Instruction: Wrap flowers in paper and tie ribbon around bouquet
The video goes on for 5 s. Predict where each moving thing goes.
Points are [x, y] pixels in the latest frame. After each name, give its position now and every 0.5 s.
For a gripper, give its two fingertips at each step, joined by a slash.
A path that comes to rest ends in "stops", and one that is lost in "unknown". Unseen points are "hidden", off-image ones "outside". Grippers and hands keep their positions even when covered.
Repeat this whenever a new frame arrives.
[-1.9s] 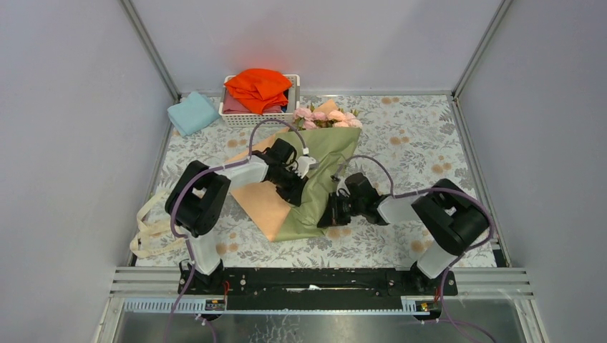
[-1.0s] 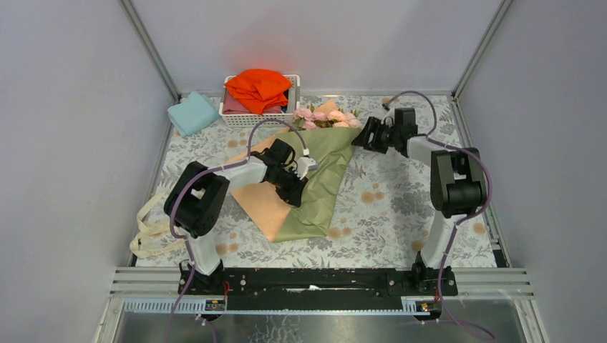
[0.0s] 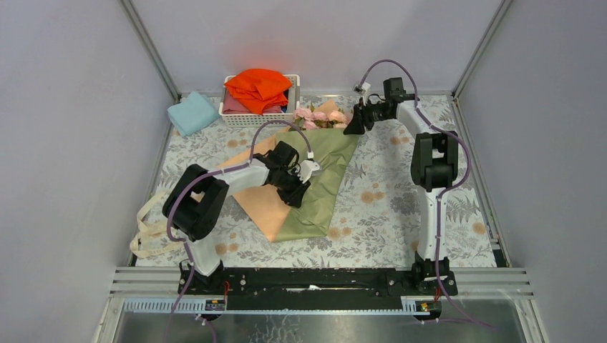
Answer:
robot's left gripper: [297, 202]/[299, 206] [297, 203]/[299, 206] [300, 199]/[302, 203] [300, 198]/[301, 203] [300, 198]/[301, 203] [300, 197]/[301, 203] [301, 195]/[302, 201] [301, 194]/[302, 200] [294, 200]/[296, 207] [297, 228]/[298, 234] [286, 231]/[286, 235]
robot's right gripper: [344, 133]/[347, 128] [347, 132]/[347, 132] [346, 124]/[346, 124] [357, 123]/[371, 122] [350, 131]/[356, 133] [352, 125]/[352, 125] [362, 123]/[369, 126] [319, 174]/[320, 174] [316, 204]/[316, 204] stops

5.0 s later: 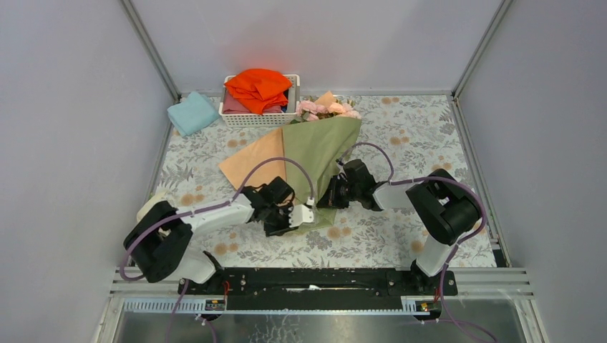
green and peach wrapping paper: [295, 171] [297, 171] [297, 171] [306, 169] [314, 169] [318, 171] [319, 171] [320, 170] [321, 168] stops
robot's left gripper: [282, 231]/[282, 236] [214, 168]/[235, 168] [232, 174]/[243, 170] [258, 153]/[258, 153] [319, 144]/[319, 144] [323, 166]/[323, 166] [323, 169]/[323, 169] [337, 160]/[337, 160] [334, 166]/[334, 166] [334, 166]/[334, 166] [332, 161]/[335, 162]
robot's right gripper: [319, 205]/[319, 205] [317, 205]/[317, 205] [316, 205]/[316, 205] [315, 205]/[315, 205] [310, 205]/[310, 205] [313, 206]/[313, 206] [334, 186]/[335, 186] [327, 186]/[328, 187] [339, 188]/[341, 189] [327, 173]/[343, 179] [334, 187]/[334, 187]

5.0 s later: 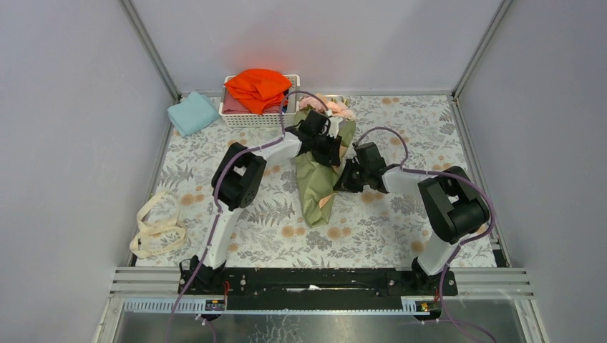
robot's left gripper: [331, 160]/[336, 162] [327, 143]/[329, 146] [325, 197]/[327, 201] [332, 209]/[333, 216] [333, 207]/[335, 217] [342, 203]/[342, 224] [327, 195]/[328, 198] [323, 207]/[324, 215] [327, 211]/[327, 223] [327, 245]/[322, 259] [318, 168]/[320, 171]
robot's right gripper: [335, 188]/[335, 188] [337, 187]/[337, 187] [335, 184]/[335, 184] [336, 179]/[339, 181] [340, 172]/[340, 172] [344, 168]/[344, 168] [344, 168]/[344, 168] [349, 165]/[353, 166] [333, 172]/[333, 172] [330, 194]/[330, 194] [330, 194]/[330, 194]

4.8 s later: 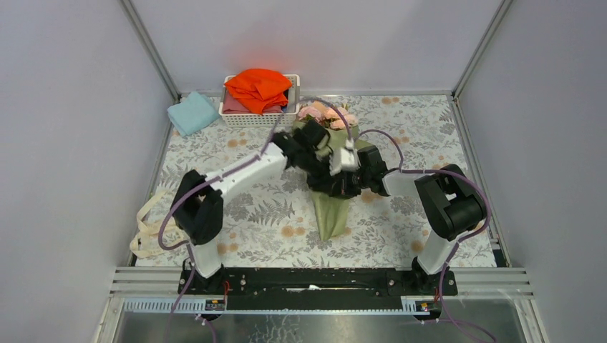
cream ribbon: [157, 228] [157, 228] [157, 228] [157, 228] [157, 228] [157, 228] [157, 228] [157, 228] [157, 228] [173, 210] [202, 191]
robot's left gripper: [331, 188]/[331, 195] [304, 156]/[307, 158] [284, 128]/[289, 131] [332, 206]/[334, 217] [331, 214]/[330, 228] [331, 214]/[330, 228] [331, 214]/[330, 227] [255, 145]/[271, 164] [169, 205]/[191, 207] [203, 186]/[203, 186] [230, 119]/[230, 119]
robot's right gripper: [330, 194]/[330, 194] [330, 194]/[330, 194] [331, 195]/[331, 195] [330, 193]/[331, 193] [344, 164]/[361, 169] [344, 159]/[357, 165] [336, 161]/[336, 161] [340, 163]/[340, 163] [341, 167]/[341, 167] stops

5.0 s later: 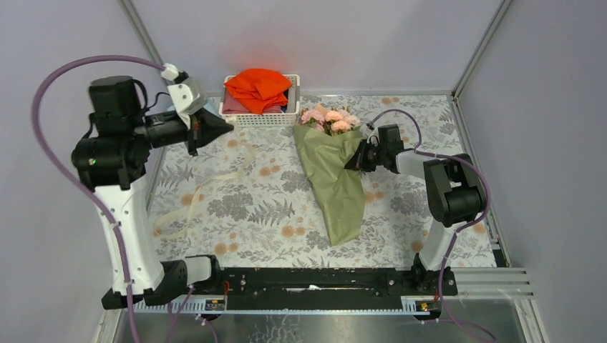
green and peach wrapping paper: [332, 178] [333, 165] [334, 152] [328, 160] [322, 168] [317, 176] [316, 177] [314, 179] [309, 186] [307, 192] [308, 196]
pink flowers: [330, 120] [322, 111] [319, 107] [319, 110] [320, 114] [321, 118] [320, 119] [320, 121] [318, 126] [320, 131] [321, 133]
cream ribbon: [204, 190] [227, 204] [256, 216] [284, 213] [305, 211] [305, 211] [305, 211] [305, 211] [315, 207] [333, 202] [333, 203]
robot's left gripper: [234, 125]/[234, 125] [315, 230]/[315, 230] [358, 240]/[358, 240] [390, 205]/[379, 233] [242, 141]/[258, 163] [158, 210]/[182, 200] [150, 220]/[174, 207] [162, 218]/[162, 218] [245, 120]/[245, 120] [317, 170]/[317, 170] [317, 184]/[317, 184]
robot's right gripper: [345, 167]/[345, 167] [343, 150]/[343, 150] [342, 140]/[342, 140] [341, 142]/[341, 142] [333, 154]/[333, 154] [329, 161]/[329, 161] [329, 162]/[329, 162] [329, 163]/[329, 163] [320, 179]/[320, 179] [318, 180]/[318, 180] [321, 185]/[330, 189]

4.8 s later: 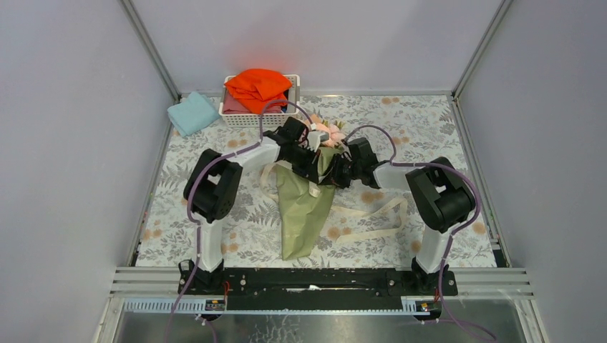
cream ribbon: [334, 203] [332, 202] [331, 202] [328, 200] [315, 188] [306, 178] [308, 191] [310, 193] [312, 196] stops
robot's left gripper: [318, 181]/[318, 181] [318, 183]/[318, 183] [318, 184]/[318, 184] [318, 184]/[318, 184] [318, 184]/[318, 184] [318, 182]/[318, 182] [321, 176]/[321, 176] [312, 139]/[312, 139] [336, 191]/[336, 191] [339, 180]/[339, 182] [296, 141]/[308, 155]
robot's right gripper: [317, 183]/[321, 185] [329, 170]/[342, 163] [381, 243]/[380, 221] [394, 235]/[392, 219] [346, 183]/[346, 183] [306, 138]/[306, 138] [304, 181]/[304, 181] [305, 188]/[305, 188] [307, 170]/[307, 170] stops

